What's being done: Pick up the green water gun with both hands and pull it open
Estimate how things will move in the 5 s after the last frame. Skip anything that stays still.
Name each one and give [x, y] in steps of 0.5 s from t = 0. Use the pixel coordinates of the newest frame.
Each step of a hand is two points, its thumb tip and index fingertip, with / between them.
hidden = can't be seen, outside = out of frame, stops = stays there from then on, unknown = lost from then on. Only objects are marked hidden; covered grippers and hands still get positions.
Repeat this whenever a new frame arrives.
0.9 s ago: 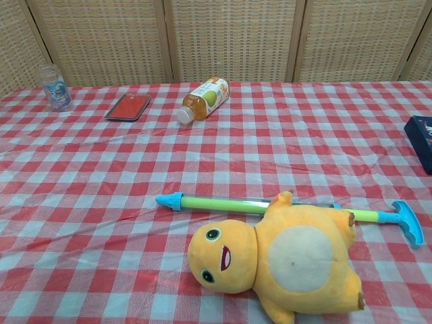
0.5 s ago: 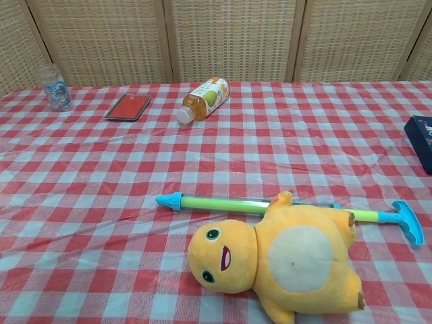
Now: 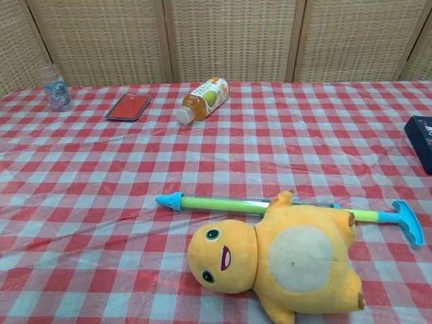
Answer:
green water gun: [288, 210] [288, 210] [288, 210] [288, 210] [288, 210] [289, 209] [279, 191] [254, 135] [243, 112] [240, 105] [242, 103]
left robot hand: outside outside outside outside outside outside outside outside [22, 104]/[36, 65] [99, 106]/[107, 80] [127, 114]/[133, 91]
right robot hand: outside [427, 173]/[408, 133] [407, 196]/[396, 170] [403, 212]/[393, 190] [399, 223]/[391, 202] [394, 223]/[389, 205] [383, 195]/[379, 179] [352, 135]/[352, 120] [337, 113]/[338, 99] [334, 108]/[335, 94] [337, 106]/[337, 92]

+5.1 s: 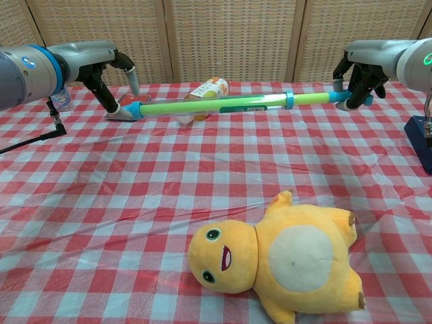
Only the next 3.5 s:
green water gun: [243, 103] [246, 108] [248, 111] [249, 111] [252, 110] [248, 104] [232, 98] [225, 101]
left robot hand: [130, 116]/[136, 93] [143, 122]/[147, 101] [145, 125]/[147, 107] [147, 128]/[150, 110] [149, 128]/[152, 112] [122, 122]/[124, 105] [68, 110]/[71, 92] [46, 118]/[51, 101]
right robot hand: [337, 105]/[338, 92] [340, 109]/[341, 95] [342, 112]/[343, 98] [343, 112]/[344, 98] [347, 110]/[349, 96] [364, 105]/[365, 90] [383, 104]/[385, 90] [394, 103]/[396, 88]

